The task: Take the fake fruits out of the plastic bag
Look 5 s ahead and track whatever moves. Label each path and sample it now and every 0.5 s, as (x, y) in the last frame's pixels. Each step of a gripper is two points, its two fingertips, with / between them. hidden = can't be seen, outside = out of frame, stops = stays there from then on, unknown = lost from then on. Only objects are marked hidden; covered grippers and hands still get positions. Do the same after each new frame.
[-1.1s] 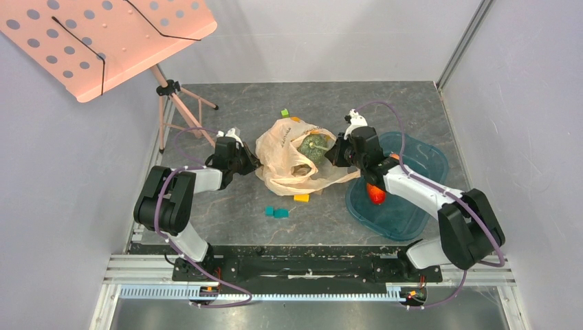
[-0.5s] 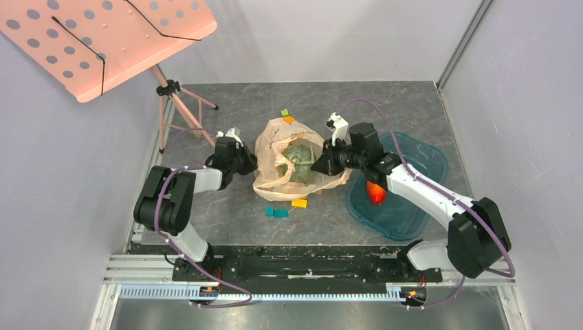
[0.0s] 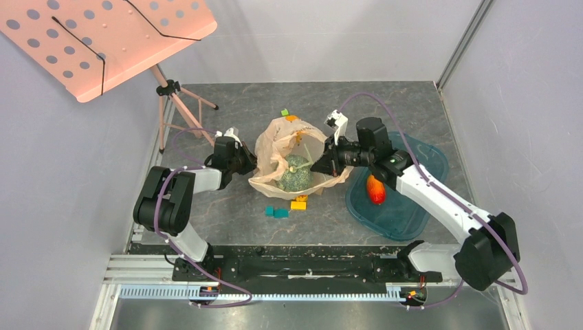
green netted melon: (294, 173) (301, 152) (314, 135) (374, 132) (401, 152) (405, 179) (400, 188) (402, 189) (408, 191) (406, 198) (405, 198)
translucent peach-colored plastic bag: (294, 160) (300, 153) (301, 155) (309, 154) (314, 154) (316, 154) (316, 154) (316, 152) (315, 137) (310, 64) (320, 129)
robot's left gripper: (261, 162)/(261, 162) (261, 162)/(261, 162) (261, 162)/(261, 162) (263, 159)/(263, 159) (267, 153)/(267, 153) (269, 152)/(269, 152) (269, 153)/(269, 153) (268, 153)/(268, 153) (267, 114)/(267, 114) (307, 53)/(307, 53) (293, 87)/(294, 87)
robot's right gripper: (311, 168)/(311, 168) (319, 143)/(320, 142) (335, 121)/(335, 121) (392, 114)/(393, 114) (426, 147)/(427, 148) (425, 175)/(426, 175) (414, 184)/(417, 184) (401, 179)/(430, 183) (416, 157)/(451, 165) (419, 149)/(455, 158) (414, 152)/(449, 160)

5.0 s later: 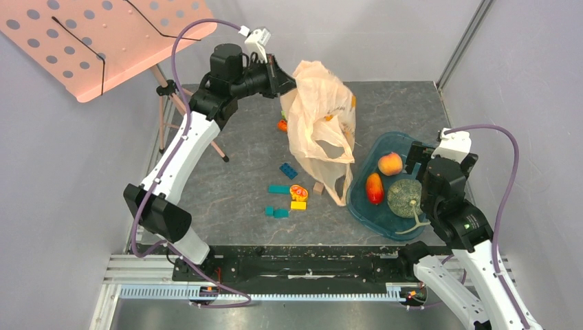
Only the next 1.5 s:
translucent peach-colored plastic bag: (321, 128) (300, 154) (292, 156) (289, 157)
robot's left gripper: (298, 83)/(298, 83) (269, 129)/(286, 128) (248, 120)/(272, 118) (227, 156)/(252, 154)
robot's right gripper: (415, 152)/(450, 160) (409, 153)/(443, 159) (401, 153)/(434, 157) (374, 158)/(403, 154)

